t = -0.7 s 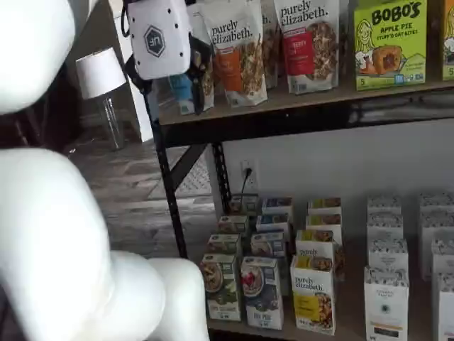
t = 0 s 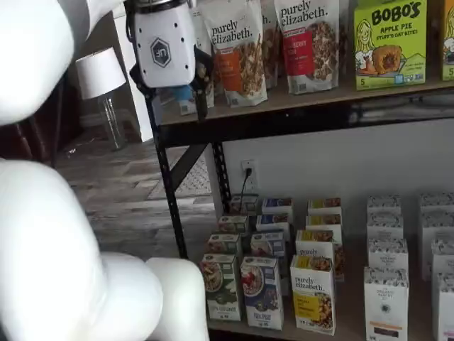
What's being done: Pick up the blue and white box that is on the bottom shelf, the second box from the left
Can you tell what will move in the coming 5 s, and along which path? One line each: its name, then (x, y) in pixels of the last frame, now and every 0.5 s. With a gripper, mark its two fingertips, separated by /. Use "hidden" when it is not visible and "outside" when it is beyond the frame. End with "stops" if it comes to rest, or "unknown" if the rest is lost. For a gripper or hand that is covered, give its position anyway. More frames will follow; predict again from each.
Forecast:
gripper: (159, 118)/(200, 115) (171, 135)/(210, 132) (178, 152)/(215, 150) (186, 171)/(221, 171) (192, 186)/(226, 186) (197, 197)/(229, 197) (195, 211)/(226, 211) (200, 224)/(230, 223) (208, 228)/(237, 228) (212, 236)/(241, 236) (216, 240)/(244, 239)

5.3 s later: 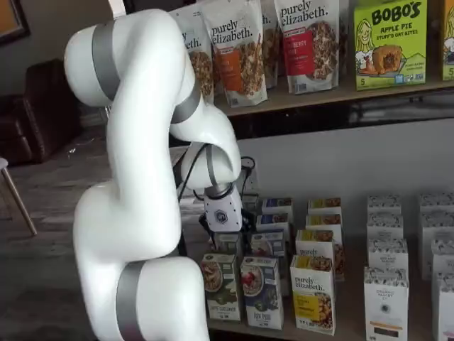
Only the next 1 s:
gripper: (219, 243)/(246, 242) (224, 249)/(250, 249) (228, 253)/(254, 253)

